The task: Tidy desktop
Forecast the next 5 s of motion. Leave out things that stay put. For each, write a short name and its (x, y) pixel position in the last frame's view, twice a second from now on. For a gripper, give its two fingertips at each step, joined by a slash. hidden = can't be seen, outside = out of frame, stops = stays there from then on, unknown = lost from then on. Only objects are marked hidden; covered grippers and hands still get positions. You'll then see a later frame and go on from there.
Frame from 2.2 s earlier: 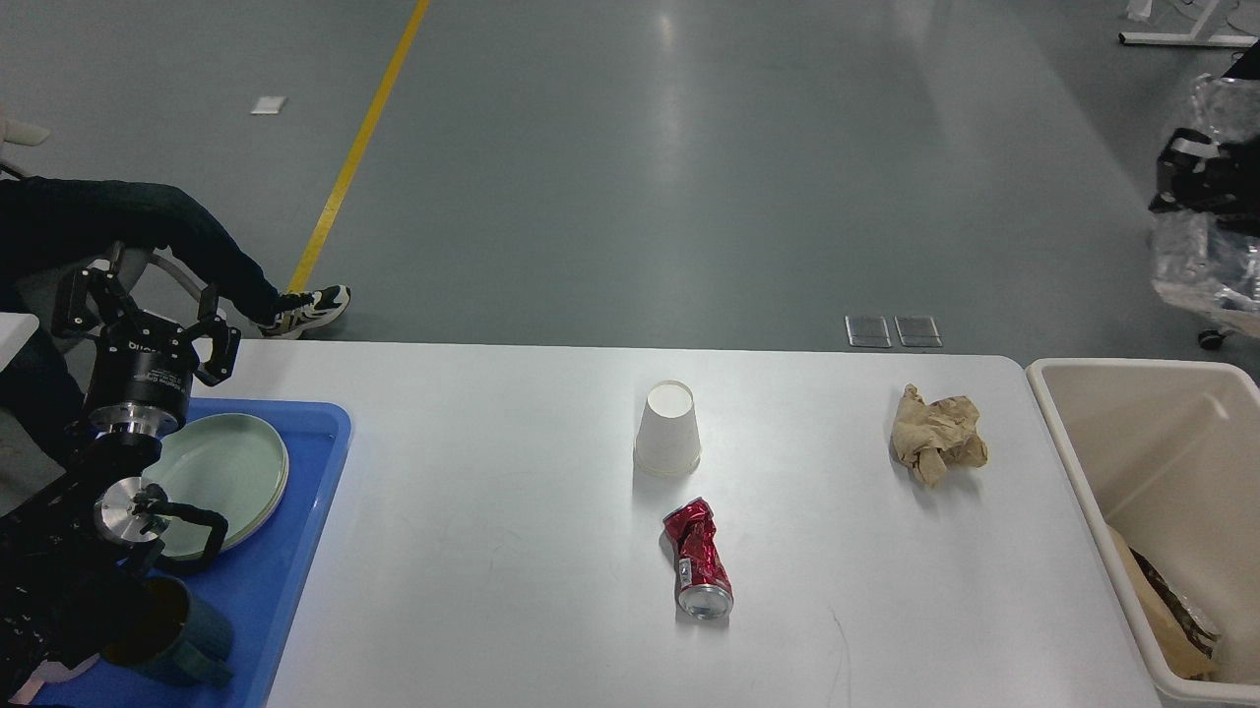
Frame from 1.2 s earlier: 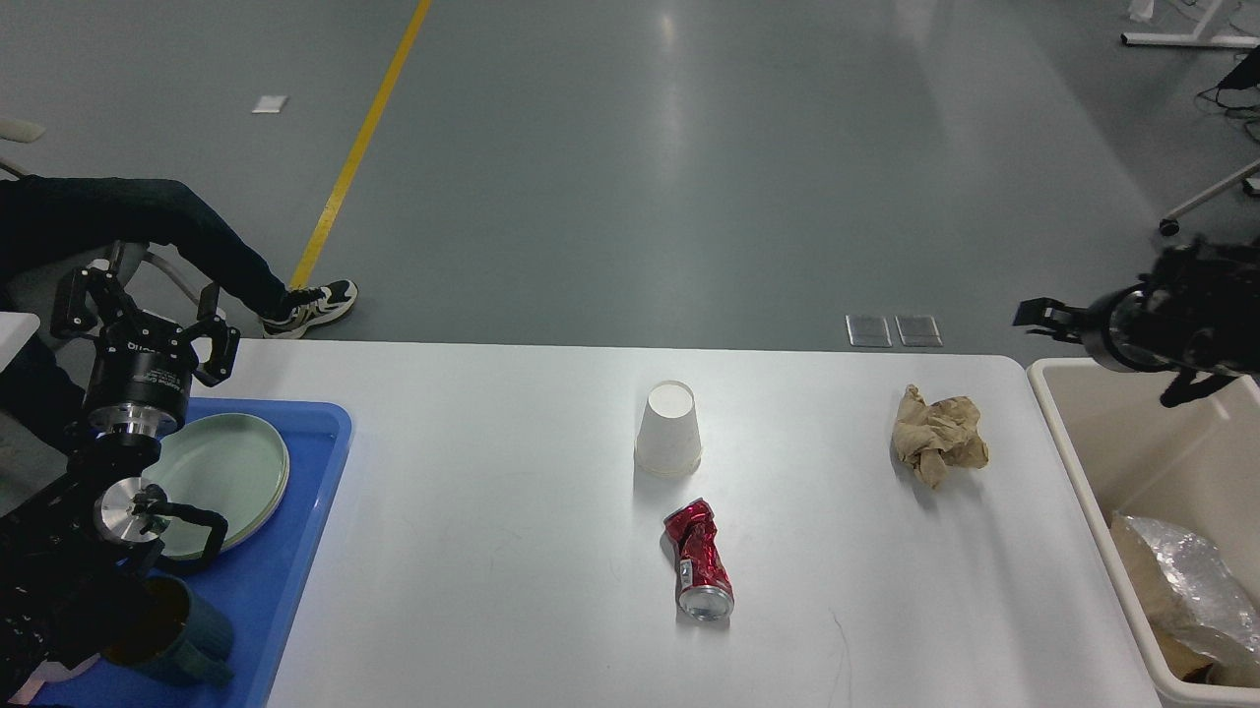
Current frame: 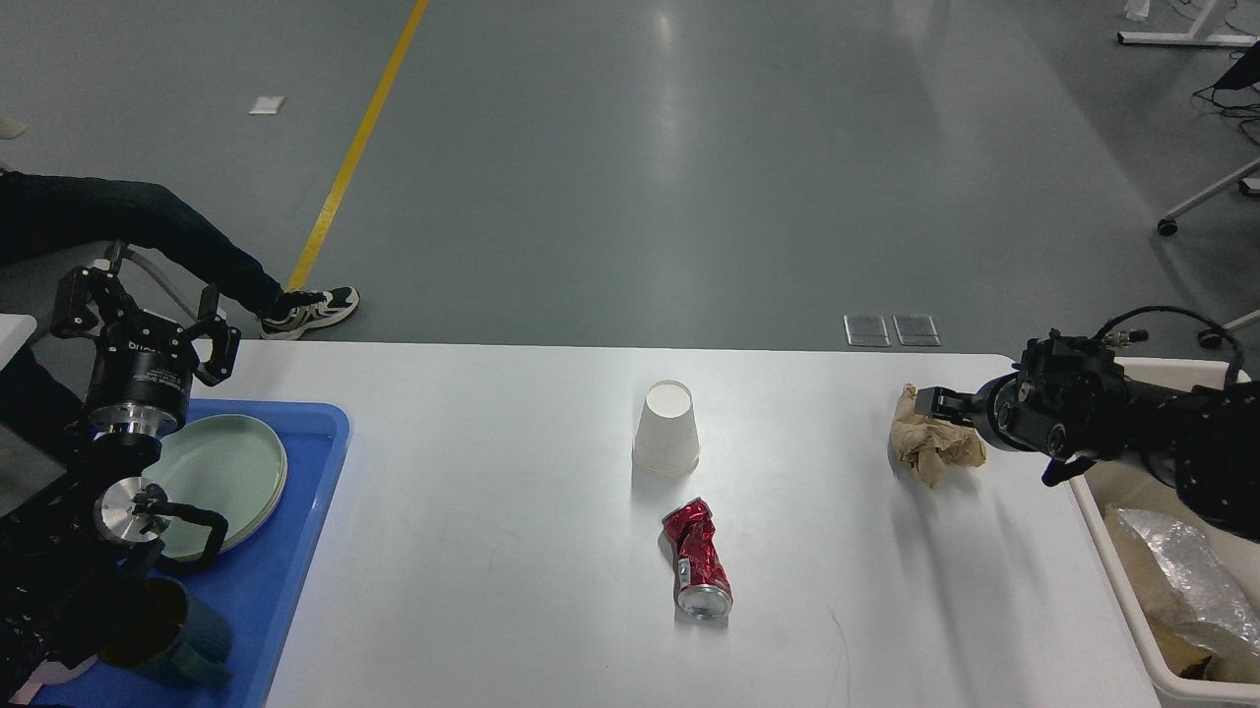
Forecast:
crumpled foil tray: (1191, 582) hidden hidden (1191, 582) (1191, 582) (1191, 582) (1193, 590) (1169, 557) (1160, 544) (1158, 541) hidden
crumpled brown paper ball: (937, 433) (935, 431) (931, 428) (940, 394) (998, 262) (1214, 403) (1169, 539) hidden hidden hidden hidden
robot's right gripper: (938, 408)/(1015, 426) (919, 417)/(978, 437) (931, 437)/(931, 437) (944, 392)/(944, 392) (998, 249)/(998, 249) (1202, 391)/(1230, 409) (1174, 476)/outside (984, 435)/(1066, 462) (725, 524)/(808, 531) (653, 533)/(729, 541) (664, 552)/(722, 556)

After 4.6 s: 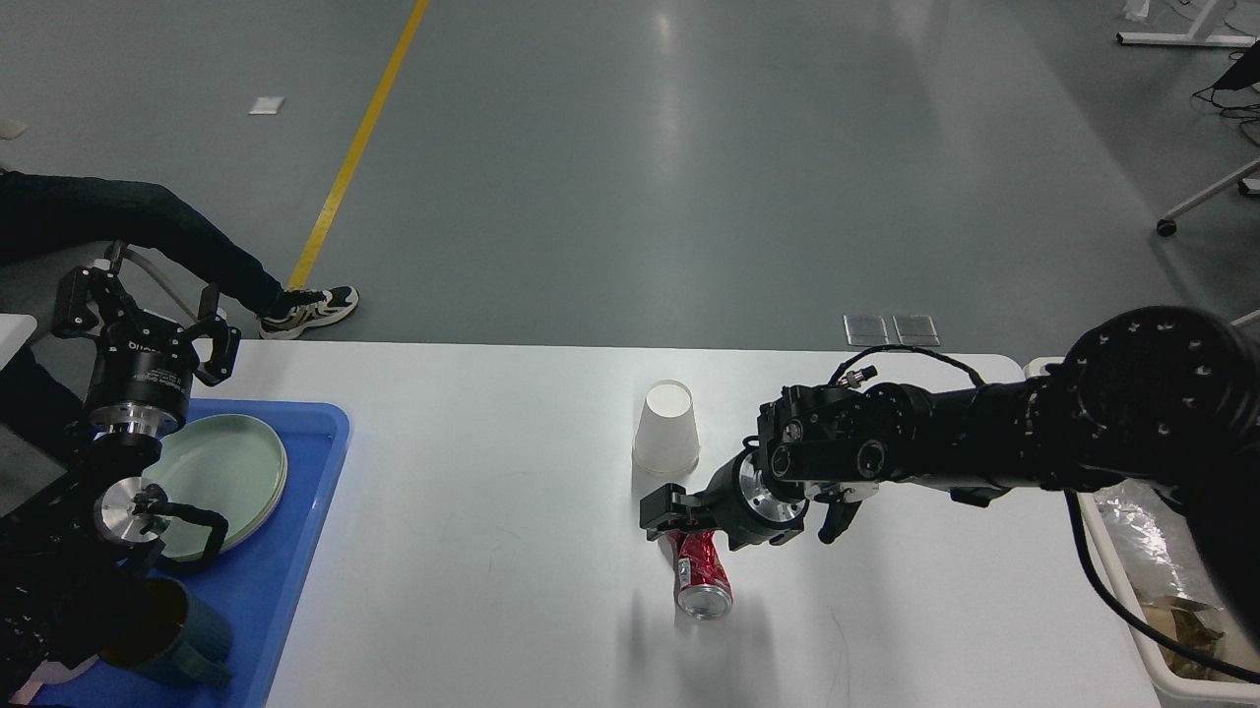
crushed red can: (699, 559) (699, 559) (708, 559) (808, 482) (940, 337) (1154, 349) (1139, 558) (1132, 580) (1132, 580) hidden hidden
robot's right gripper: (652, 532)/(727, 542) (668, 554)/(722, 556) (710, 564)/(710, 564) (796, 487)/(796, 487) (915, 305)/(915, 305) (1185, 338)/(1191, 341) (1196, 436)/outside (1013, 343)/(1095, 370) (727, 345)/(811, 339) (659, 415)/(735, 408) (641, 392)/(715, 389)

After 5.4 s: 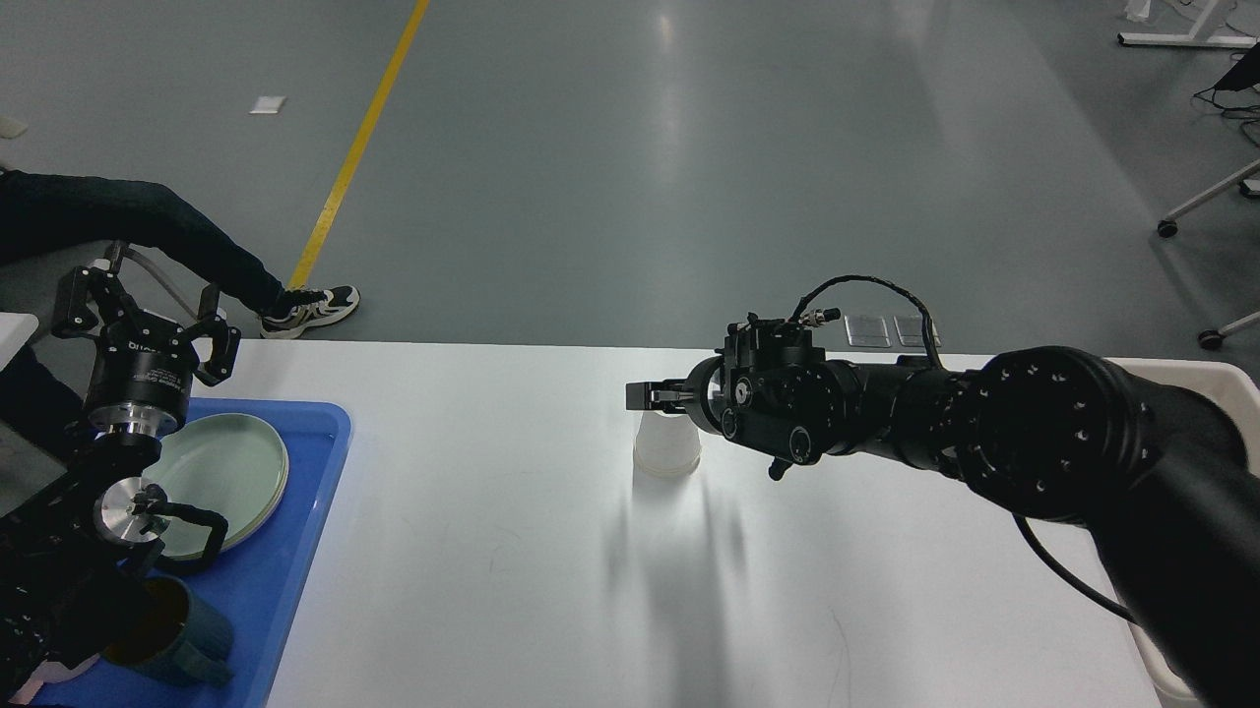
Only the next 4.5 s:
crumpled foil tray: hidden hidden hidden hidden (1144, 531) (1144, 531) (1144, 531) (1142, 529) (1124, 511) (1122, 511)
crushed red can: hidden hidden hidden hidden (1132, 580) (1132, 580) (1132, 580) (1131, 577) (1124, 546) (1120, 545)
white paper cup: (667, 429) (667, 429) (675, 427) (677, 429) (723, 368) (877, 223) (1088, 342) (1205, 482) hidden hidden
robot's right gripper: (645, 394)/(718, 394) (654, 406)/(722, 409) (666, 405)/(701, 407) (672, 410)/(693, 410) (716, 346)/(738, 348) (880, 159)/(905, 167) (1126, 330)/(1157, 343) (1212, 410)/outside (1170, 314)/(1204, 385) (1065, 209)/(1018, 277)

